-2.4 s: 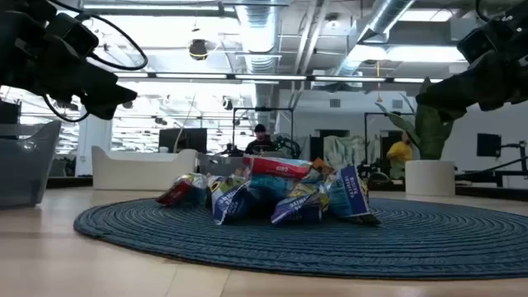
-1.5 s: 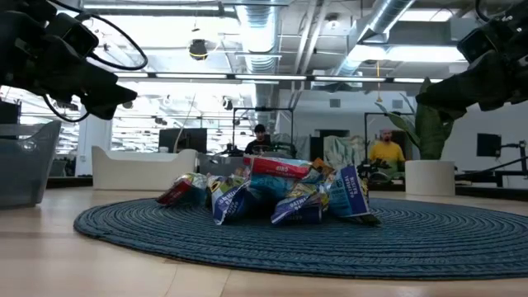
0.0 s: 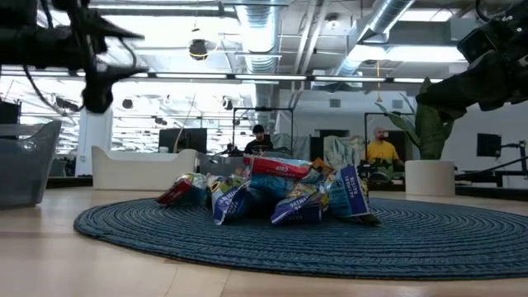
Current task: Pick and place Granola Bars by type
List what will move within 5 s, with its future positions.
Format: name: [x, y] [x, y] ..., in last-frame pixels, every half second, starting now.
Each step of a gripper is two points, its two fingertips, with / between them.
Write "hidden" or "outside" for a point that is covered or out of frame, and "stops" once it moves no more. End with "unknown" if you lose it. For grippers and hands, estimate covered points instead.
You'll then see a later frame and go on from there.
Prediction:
blue granola bar with red ends: [188, 190] [188, 190] [188, 190] [187, 187] [186, 187] [153, 159] [90, 107] [27, 55] hidden [3, 180] [3, 181]
robot's left gripper: [150, 67]/[146, 39] [181, 93]/[192, 77] [179, 160]/[199, 149] [192, 176]/[212, 165] [189, 196]/[210, 187] [194, 194]/[208, 187] [192, 142]/[196, 139] [15, 21]/[16, 13] outside [32, 49]/[45, 20] [219, 109]/[232, 88]
robot's right gripper: [426, 95]/[416, 102] [424, 90]/[415, 97] [416, 15]/[409, 32] [408, 36]/[403, 54] [405, 56]/[402, 70] [389, 70]/[387, 80] [388, 65]/[386, 76] [389, 66]/[386, 76] stops

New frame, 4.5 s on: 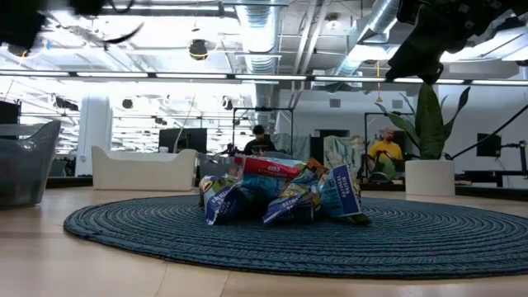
blue granola bar with red ends: [281, 166] [281, 166] [290, 170] [293, 170] [293, 172] [293, 169] [242, 120] [118, 51] [32, 57] [3, 120] hidden
robot's left gripper: [32, 49]/[45, 20] [219, 109]/[232, 88] [260, 164]/[280, 147] [258, 160]/[276, 153] [254, 187]/[272, 183] [269, 168]/[280, 166] [228, 148]/[232, 147] outside outside outside [173, 36]/[189, 14]

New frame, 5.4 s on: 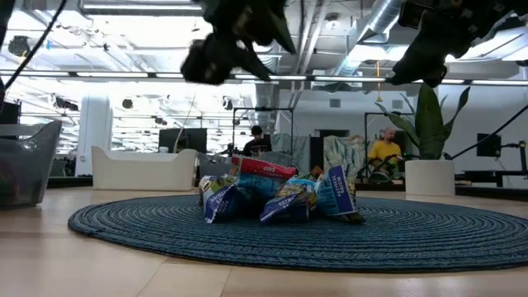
blue granola bar with red ends: [263, 178] [260, 186] [256, 193] [254, 195] [251, 195] [249, 195] [249, 195] [251, 196] [249, 196] [185, 145] [107, 82]
blue oatmeal raisin bar: [224, 198] [217, 198] [209, 198] stops
blue oatmeal raisin bar: [289, 202] [295, 203] [301, 203] [302, 203] [302, 203] [302, 203] [302, 203] [311, 204] stops
blue oatmeal raisin bar: [334, 192] [342, 193] [349, 194] [351, 194] [351, 194] [351, 194] [351, 194] [360, 195] stops
round blue woven placemat: [302, 231] [299, 233] [296, 234] [295, 234] [295, 234] [295, 234] [295, 234] [295, 237] stops
robot's left gripper: [270, 79]/[290, 53] [255, 162]/[282, 143] [268, 199]/[300, 182] [282, 160]/[304, 147] [241, 175]/[262, 168] [238, 179]/[278, 165] [224, 187]/[260, 177] [234, 208]/[272, 197] [236, 209]/[265, 201] [250, 172]/[263, 167] [199, 29]/[209, 19]
robot's right gripper: [394, 73]/[391, 83] [409, 90]/[406, 98] stops

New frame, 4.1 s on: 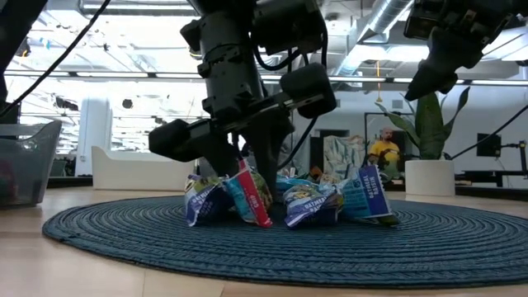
blue granola bar with red ends: [248, 196] [170, 133] [91, 70] [12, 7] hidden hidden hidden hidden hidden hidden hidden
robot's left gripper: [240, 208]/[262, 202] [253, 156]/[266, 151] [159, 1]/outside outside outside outside [226, 55]/[240, 41] [283, 106]/[293, 96] [278, 148]/[286, 145] [274, 159]/[281, 157] [262, 179]/[271, 179]
robot's right gripper: [410, 91]/[407, 99] [410, 91]/[406, 99] [410, 91]/[407, 99] [408, 69]/[400, 79] [393, 43]/[385, 55] [393, 43]/[385, 55] [394, 44]/[386, 56] [396, 50]/[388, 61] [393, 53]/[386, 64] [395, 55]/[388, 66] [396, 58]/[389, 69]

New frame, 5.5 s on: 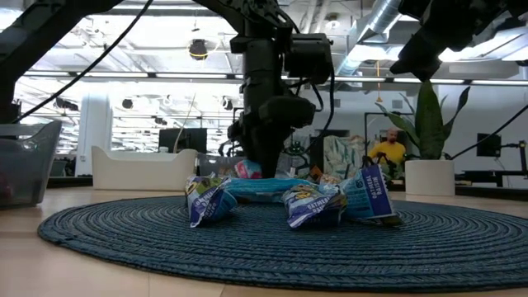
blue granola bar with red ends: [260, 173] [255, 118] [184, 84] [96, 56] [43, 40] hidden hidden hidden hidden hidden hidden
robot's left gripper: [261, 178]/[267, 178] [256, 125]/[259, 123] [224, 17]/[229, 12] outside outside outside [137, 63]/[158, 47] [206, 88]/[220, 78] [218, 37]/[228, 24] outside [168, 19]/[169, 3]
robot's right gripper: [398, 60]/[391, 71] [401, 64]/[394, 74] [403, 67]/[396, 77] [406, 70]/[398, 79] [406, 70]/[398, 80] [406, 71]/[398, 80] [404, 67]/[396, 77] [387, 87]/[381, 99] [340, 140]/[339, 148] [313, 180]/[312, 184] [305, 197]/[307, 197]

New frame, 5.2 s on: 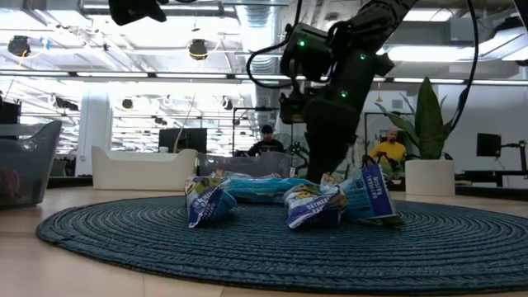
orange-brown granola bar: [314, 181] [258, 92] [257, 96] hidden hidden hidden hidden hidden hidden hidden hidden
orange-brown granola bar: [246, 179] [246, 179] [246, 179] [246, 179] [246, 179] [246, 179] [246, 179] [246, 181] [239, 154] [231, 119] [251, 116]
robot's left gripper: [165, 20]/[166, 5] [164, 23]/[164, 9] [167, 25]/[168, 11] [168, 26]/[170, 13] [168, 27]/[169, 14] [168, 27]/[169, 14] [154, 49]/[155, 41] [165, 67]/[167, 61] stops
robot's right gripper: [307, 191]/[307, 192] [268, 98]/[270, 101] [262, 100]/[265, 102] [261, 106]/[268, 111] [278, 95]/[281, 104] [267, 98]/[261, 101] [264, 157]/[258, 155] [262, 187]/[256, 181] [260, 190]/[258, 188] [232, 134]/[232, 133] [258, 117]/[259, 117]

